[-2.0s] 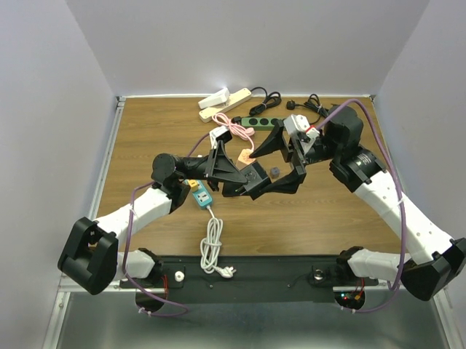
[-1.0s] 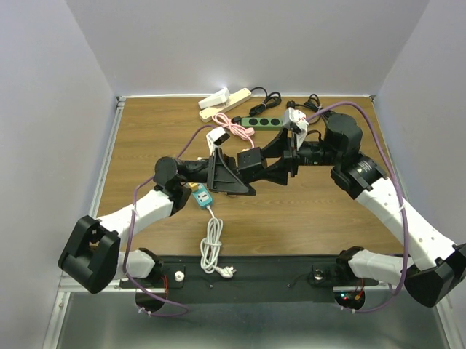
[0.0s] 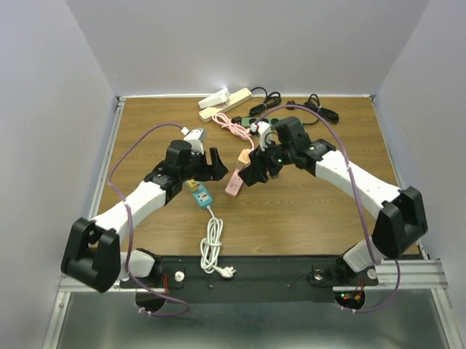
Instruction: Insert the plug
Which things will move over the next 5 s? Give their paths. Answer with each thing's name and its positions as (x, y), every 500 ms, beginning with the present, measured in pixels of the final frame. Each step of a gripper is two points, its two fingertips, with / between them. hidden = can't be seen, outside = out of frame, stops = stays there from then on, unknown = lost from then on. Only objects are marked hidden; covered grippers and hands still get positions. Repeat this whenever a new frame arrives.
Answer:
black cube adapter: (250, 174) (242, 182) (240, 183) (237, 182) (237, 182) (236, 182) (235, 182) (234, 182) (235, 182) (236, 182) (240, 179)
robot's left gripper: (210, 169)/(227, 170) (214, 170)/(223, 171) (215, 171)/(222, 171) (216, 172)/(222, 172) stops
robot's right gripper: (248, 178)/(258, 167) (241, 186)/(250, 174) (239, 188)/(247, 176) (237, 186)/(244, 173) (236, 187)/(243, 175) (235, 187)/(242, 174) (234, 187)/(241, 174) (235, 186)/(242, 172) (237, 187)/(244, 173) (239, 188)/(247, 174) (243, 188)/(250, 173)

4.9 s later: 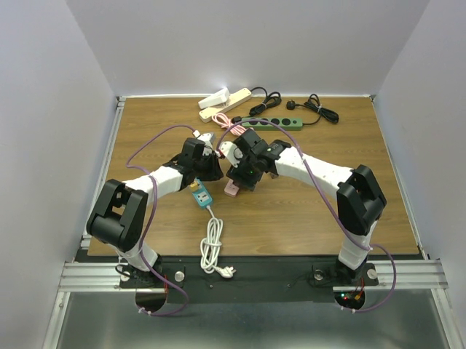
black cube adapter: (240, 179) (236, 181) (235, 183) stops
robot's left gripper: (218, 175)/(223, 175) (219, 175)/(224, 175) (216, 175)/(222, 175) (215, 174)/(220, 174) (215, 174)/(220, 174) (215, 174)/(220, 174) (212, 171)/(217, 171) (207, 160)/(213, 160) (201, 159)/(207, 158) stops
robot's right gripper: (243, 187)/(251, 172) (239, 189)/(245, 174) (236, 191)/(242, 176) (237, 190)/(244, 175) (235, 190)/(242, 175) (236, 190)/(242, 176) (235, 190)/(242, 176) (234, 189)/(241, 175) (232, 187)/(239, 173) (230, 188)/(237, 174) (229, 190)/(237, 176)

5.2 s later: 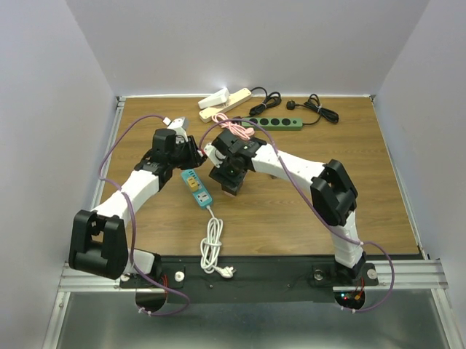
black cube adapter: (232, 184) (232, 184) (232, 181) (234, 171) (240, 163) stops
pink power strip: (239, 176) (239, 176) (239, 174) (243, 165) (249, 157) stops
robot's left gripper: (200, 159)/(205, 158) (196, 159)/(204, 158) (186, 158)/(204, 156) (184, 159)/(202, 157) (184, 160)/(202, 158) (184, 161)/(201, 159) (186, 160)/(204, 159) (192, 160)/(209, 160) (192, 159)/(210, 159) (195, 158)/(213, 159) (205, 158)/(222, 164)
robot's right gripper: (229, 192)/(237, 178) (228, 191)/(237, 177) (230, 184)/(239, 171) (231, 173)/(242, 162) (237, 166)/(253, 154) (236, 157)/(254, 144) (261, 153)/(284, 144) (265, 165)/(284, 160) (270, 167)/(282, 164) (269, 171)/(278, 168) (266, 169)/(273, 167)

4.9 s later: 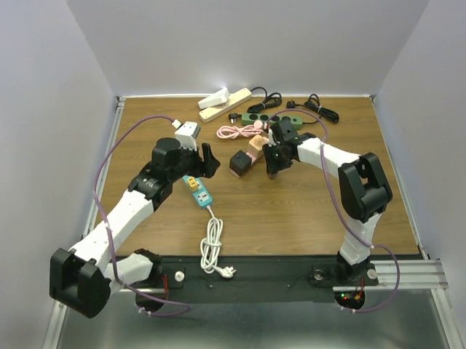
small grey-blue plug: (272, 174) (253, 144) (250, 145) (249, 146) (249, 148) (249, 148) (248, 150) (240, 157) (217, 166) (189, 166) (181, 173)
robot's left gripper: (202, 159)/(219, 163) (213, 153)/(231, 163) (230, 148)/(247, 162) (237, 146)/(254, 161) (239, 139)/(254, 154) (244, 139)/(256, 151) (250, 146)/(256, 153) (241, 157)/(247, 163) (210, 168)/(218, 169) (183, 175)/(191, 173) (177, 180)/(186, 177)
robot's right gripper: (268, 172)/(274, 170) (253, 139)/(257, 139) (247, 142)/(249, 144) (247, 141)/(248, 144) (247, 144)/(248, 146) (247, 144)/(248, 146) (248, 146)/(248, 149) (245, 145)/(248, 151) (231, 156)/(243, 156) (206, 175)/(221, 168) (192, 181)/(206, 172)

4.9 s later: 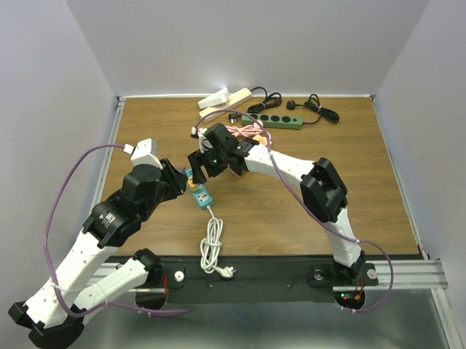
black cube adapter: (240, 163) hidden hidden hidden (245, 168) (246, 169) (253, 172) (253, 172) (252, 172) (251, 172) (266, 174)
pink power strip: (249, 157) (250, 157) (250, 157) (250, 157) (254, 159) (255, 160) (258, 162) (258, 162) (258, 162) (257, 161) (263, 162)
peach cube adapter: (259, 145) (259, 145) (259, 145) (260, 145) (264, 145) (265, 145) (269, 146) (268, 146) (267, 145) (267, 144) hidden
small grey-blue plug: (182, 172) (179, 174) (176, 174) (199, 174) (205, 174) (207, 175) (211, 176) (213, 175) hidden hidden hidden
teal power strip with yellow plug: (197, 188) (197, 188) (197, 187) (221, 174) (229, 171) stops
robot's left gripper: (178, 179)/(186, 177) (175, 180)/(184, 178) (174, 180)/(183, 178) (195, 180)/(203, 179) (200, 179)/(209, 179) (202, 179)/(210, 179) (205, 181)/(213, 180) (208, 179)/(216, 179) (217, 178)/(224, 178) (214, 181)/(222, 182) (218, 185)/(225, 188)
robot's right gripper: (193, 182)/(207, 173) (183, 188)/(197, 178) (194, 183)/(199, 180) (215, 171)/(222, 168) (224, 166)/(231, 165) (224, 167)/(231, 165) (221, 168)/(243, 161) (241, 179)/(246, 177) (245, 180)/(245, 180) (240, 181)/(240, 181) (253, 179)/(253, 179)

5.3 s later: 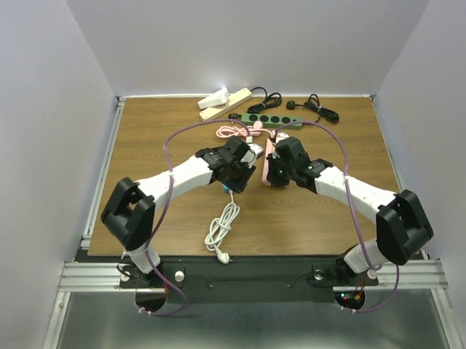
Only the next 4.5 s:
small grey-blue plug: hidden hidden hidden (247, 206) (246, 207) hidden hidden hidden hidden (225, 148)
robot's left gripper: (236, 185)/(242, 190) (240, 192)/(245, 198) (243, 195)/(251, 205) (246, 189)/(262, 204) (214, 175)/(235, 183) (211, 177)/(231, 183) (197, 178)/(218, 179) (193, 176)/(213, 176) (188, 168)/(209, 169) (193, 141)/(213, 153)
robot's right gripper: (268, 177)/(269, 177) (277, 183)/(280, 183) (281, 187)/(287, 186) (280, 187)/(292, 185) (259, 212)/(271, 201) (250, 208)/(259, 193) (243, 212)/(249, 196) (242, 213)/(248, 199) (239, 209)/(246, 198) (228, 146)/(236, 143)

